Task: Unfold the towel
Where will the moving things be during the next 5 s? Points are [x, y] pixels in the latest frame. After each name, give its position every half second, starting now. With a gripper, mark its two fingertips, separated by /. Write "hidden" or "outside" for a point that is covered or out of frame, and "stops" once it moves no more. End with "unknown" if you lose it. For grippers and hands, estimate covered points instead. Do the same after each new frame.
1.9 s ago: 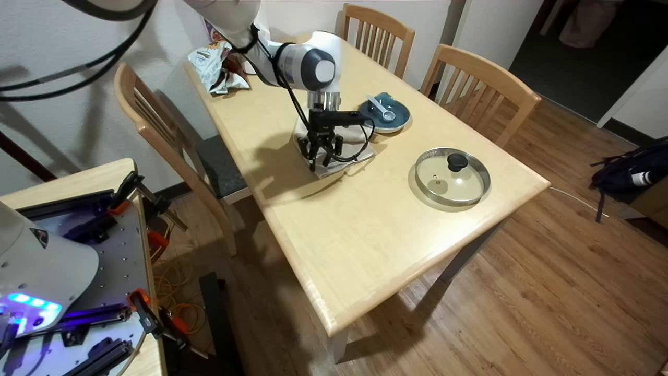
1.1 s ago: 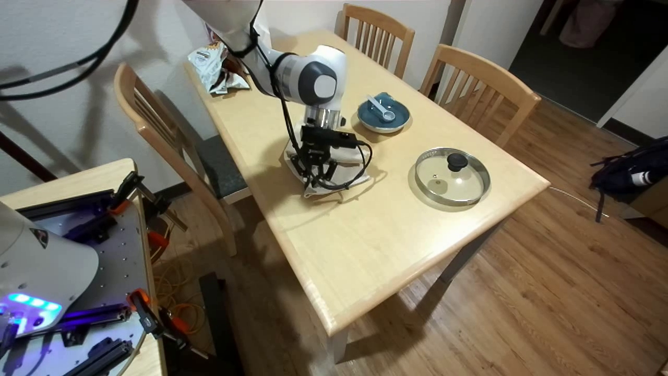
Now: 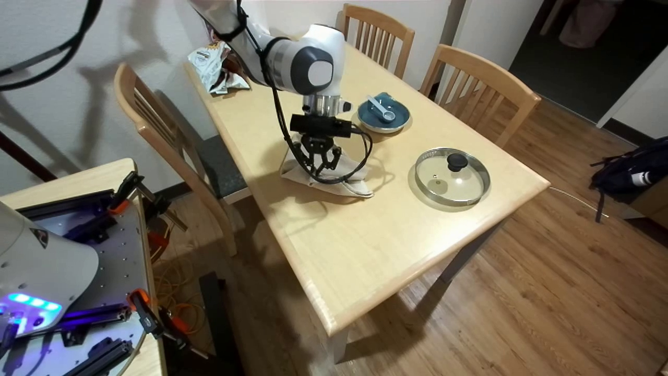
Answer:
white towel: [327, 170] [331, 176] [336, 198] [336, 204] [337, 209] [339, 214] [339, 215] [339, 216] [333, 225] [331, 232] [330, 239]
gripper: [316, 178]/[313, 178] [326, 188]/[323, 188] [333, 226]/[330, 226] [329, 232]/[326, 231] [331, 243]/[328, 243] [332, 251]/[328, 251] [335, 248]/[331, 247] [337, 248]/[333, 247] [325, 262]/[322, 262] [321, 283]/[305, 280] [329, 271]/[301, 266]

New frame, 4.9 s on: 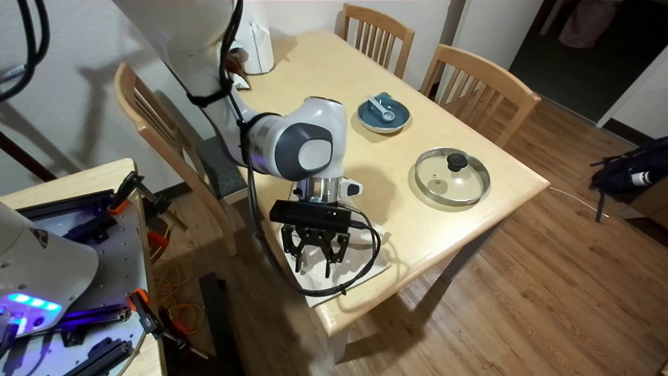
gripper: [327, 275]/[300, 270] [345, 239]/[309, 237] [349, 229]/[313, 230] [350, 212]/[317, 218] [351, 203]/[318, 205] [343, 200]/[311, 205] [342, 196]/[311, 205] [347, 181]/[321, 196] [346, 178]/[323, 196] [342, 185]/[321, 201] [336, 192]/[326, 200]

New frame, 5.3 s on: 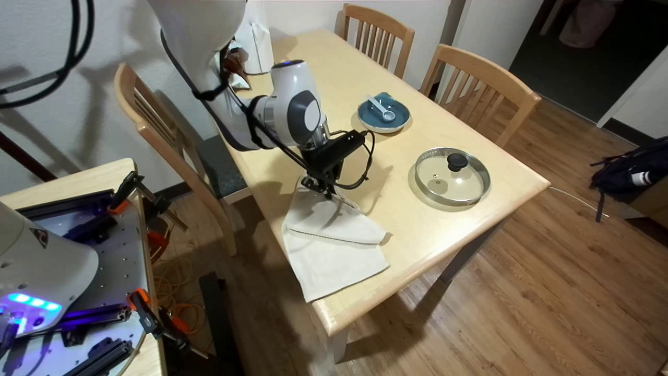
white towel: [330, 238] [330, 233] [332, 221] stops
gripper: [333, 195]/[329, 197] [336, 191]/[335, 192] [330, 180]/[329, 181] [324, 185]/[324, 186] [324, 188]/[324, 189] [319, 187]/[320, 188] [319, 186]/[319, 187] [322, 178]/[323, 186] [323, 174]/[312, 192] [325, 186]/[307, 205] [343, 196]/[317, 215]

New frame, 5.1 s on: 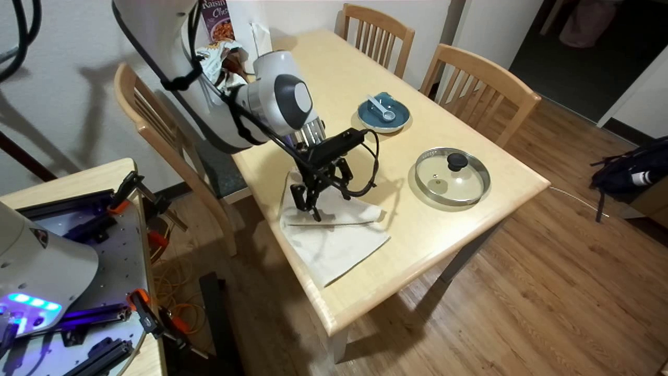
gripper: [346, 199]/[320, 219] [351, 200]/[324, 220] [386, 180]/[358, 202] [389, 204]/[360, 223] [391, 203]/[364, 222] [391, 199]/[366, 218] [386, 215]/[373, 225] [379, 222]/[378, 223] [381, 222]/[378, 224] [380, 223]/[379, 224] [377, 193]/[376, 194]

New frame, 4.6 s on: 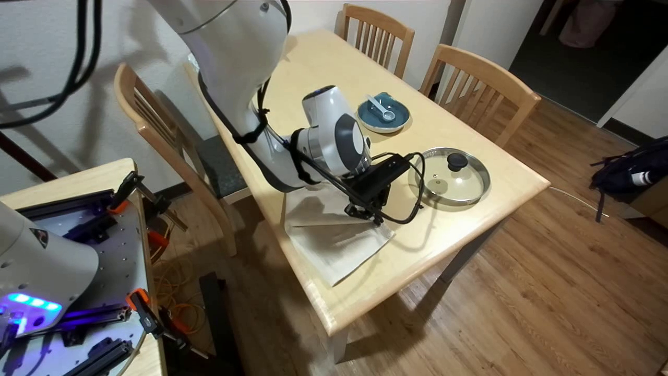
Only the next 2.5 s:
gripper: [380, 222]/[379, 223] [375, 184]/[374, 185] [350, 159]/[349, 160] [329, 179]/[329, 181] [335, 175]/[332, 186] [329, 149]/[327, 168]

